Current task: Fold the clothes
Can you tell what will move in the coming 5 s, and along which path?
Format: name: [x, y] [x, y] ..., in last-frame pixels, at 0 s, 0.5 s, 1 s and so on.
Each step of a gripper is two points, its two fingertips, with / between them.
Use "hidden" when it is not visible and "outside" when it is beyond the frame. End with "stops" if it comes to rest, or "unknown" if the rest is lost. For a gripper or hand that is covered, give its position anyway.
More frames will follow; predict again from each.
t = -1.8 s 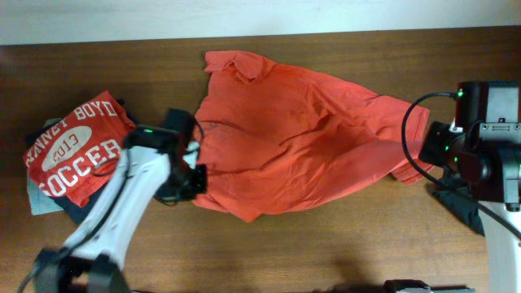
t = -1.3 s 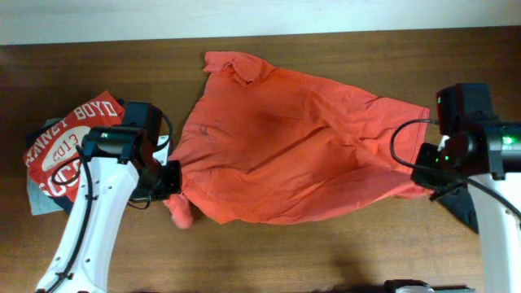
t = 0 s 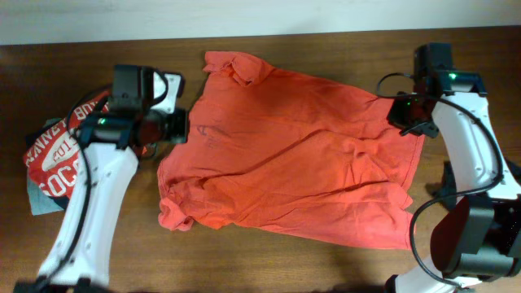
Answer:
orange-red t-shirt: [288, 160] [288, 160] [274, 152] [262, 146] [264, 146] [266, 146] [266, 146] [266, 146] [266, 146] [263, 144] [260, 144]
robot's left gripper: [181, 116]/[188, 117] [219, 102]/[219, 102] [213, 104]/[213, 104] [177, 103]/[177, 103] [178, 105]/[178, 105] [177, 105]/[179, 105] [203, 74]/[211, 78] [240, 90]/[247, 96] [235, 90]/[242, 95] [209, 85]/[217, 89] [199, 84]/[207, 88]
robot's right gripper: [404, 124]/[405, 125] [388, 128]/[388, 128] [387, 130]/[387, 130] [376, 115]/[376, 115] [375, 123]/[375, 123] [391, 114]/[394, 115] [399, 104]/[402, 105] [373, 120]/[380, 122] [330, 190]/[337, 189] [327, 208]/[334, 208] [340, 241]/[345, 241]

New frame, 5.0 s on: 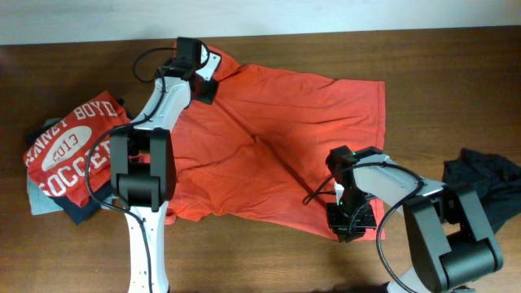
robot's left gripper: [199, 84]/[207, 88] [186, 73]/[202, 79] [207, 82]/[223, 90] [165, 119]/[188, 127] [221, 168]/[233, 174] [224, 186]/[228, 188] [219, 210]/[220, 210] [219, 207]/[223, 208] [208, 140]/[214, 142] [176, 122]/[180, 123] [155, 126]/[162, 127]
robot's right gripper: [340, 241]/[345, 241] [327, 185]/[337, 185] [366, 136]/[378, 140] [365, 124]/[379, 129] [361, 128]/[368, 132] [353, 133]/[355, 134] [358, 113]/[358, 113] [367, 96]/[367, 96] [380, 92]/[380, 92] [361, 102]/[362, 102] [336, 145]/[337, 144]

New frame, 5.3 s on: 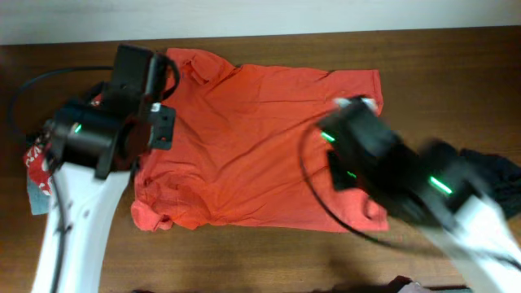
orange-red t-shirt: [260, 146] [260, 146] [260, 146] [273, 146] [292, 146] stops
robot's left gripper: [140, 122]/[150, 123] [152, 138]/[176, 139] [176, 150]/[189, 152] [177, 152]/[189, 154] [173, 150]/[194, 153] [171, 167]/[192, 170] [176, 193]/[187, 194] [154, 216]/[182, 211] [181, 242]/[204, 234] [202, 238]/[202, 238] [194, 202]/[200, 200]
robot's right gripper: [347, 154]/[364, 151] [352, 168]/[370, 172] [351, 171]/[354, 173] [360, 172]/[360, 172] [382, 162]/[388, 167] [389, 139]/[407, 149] [351, 141]/[373, 145] [340, 145]/[364, 147] [343, 145]/[367, 147] [345, 147]/[370, 150] [346, 147]/[371, 150]

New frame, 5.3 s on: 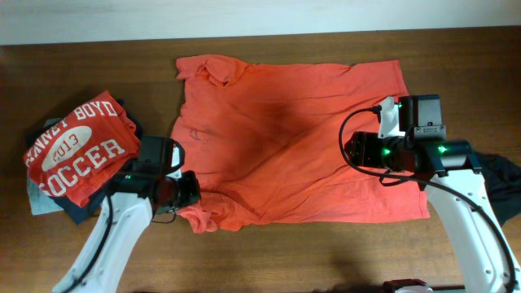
robot's left gripper: [189, 195]/[196, 192] [181, 216]/[198, 211] [188, 232]/[206, 227] [201, 225]/[205, 224] [209, 192]/[209, 192] [205, 188]/[205, 188] [208, 199]/[208, 199] [209, 199]/[209, 199] [184, 206]/[198, 205] [188, 210]/[201, 212] [223, 204]/[234, 211]
robot's right gripper: [346, 148]/[371, 150] [346, 151]/[371, 153] [346, 151]/[372, 153] [346, 151]/[372, 153] [346, 151]/[372, 153] [346, 151]/[372, 153] [346, 155]/[372, 157] [299, 176]/[321, 178] [284, 189]/[307, 192] [285, 189]/[308, 191] [332, 163]/[354, 173]

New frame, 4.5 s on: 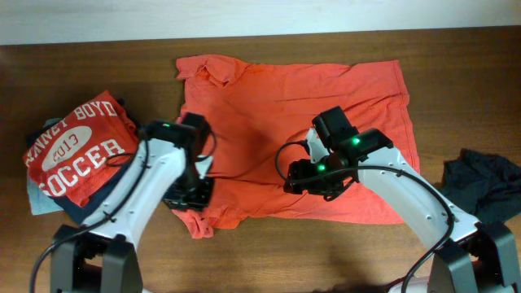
robot's left gripper: [188, 210]/[201, 212] [223, 204]/[234, 211] [227, 208]/[238, 219] [234, 222]/[246, 237] [235, 215]/[242, 223] [226, 229]/[226, 229] [253, 212]/[253, 212] [236, 187]/[256, 207] [242, 213]/[261, 228] [233, 230]/[249, 242] [232, 244]/[232, 244]
robot's right gripper: [285, 189]/[308, 191] [332, 163]/[354, 173] [378, 148]/[394, 166] stops

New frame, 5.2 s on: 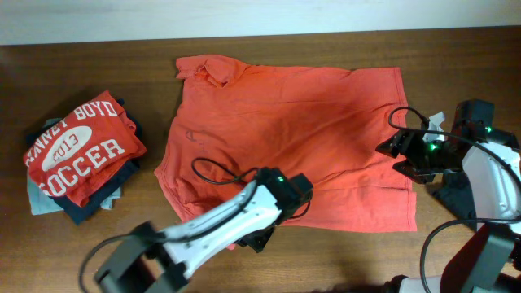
robot's left gripper: [235, 238]/[235, 238] [217, 209]/[221, 210] [206, 194]/[213, 196] [228, 210]/[234, 213] [223, 229]/[242, 241] [232, 237]/[232, 237] [226, 206]/[226, 206] [205, 184]/[225, 191] [215, 182]/[234, 193] [231, 181]/[231, 181] [178, 162]/[178, 162]
robot's right gripper: [377, 148]/[393, 165] [377, 148]/[393, 165] [374, 156]/[391, 172] [366, 154]/[387, 169] stops

